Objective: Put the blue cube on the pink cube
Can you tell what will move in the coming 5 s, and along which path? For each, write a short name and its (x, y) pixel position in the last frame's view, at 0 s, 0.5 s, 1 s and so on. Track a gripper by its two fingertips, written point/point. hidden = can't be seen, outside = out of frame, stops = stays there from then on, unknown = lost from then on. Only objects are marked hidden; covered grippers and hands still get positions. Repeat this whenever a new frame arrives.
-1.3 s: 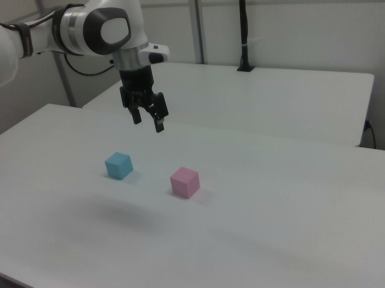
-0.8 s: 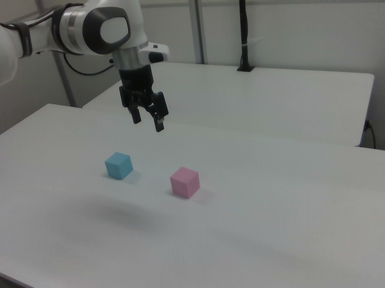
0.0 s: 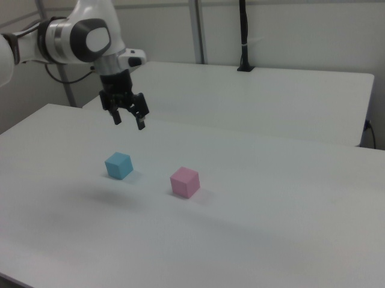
blue cube: (119, 166) (120, 161) (120, 156) (121, 152) (146, 158) (170, 164) (184, 168) (181, 167) (180, 164) stops
gripper: (141, 129)/(119, 124) (124, 150)/(104, 147) (124, 169)/(108, 166) (126, 155)/(114, 153) (171, 151)/(156, 148) (189, 165)/(174, 162) (191, 173)/(177, 170) (186, 172)/(173, 166) (185, 169)/(172, 163) (189, 166)/(169, 157) (163, 146)/(141, 140)

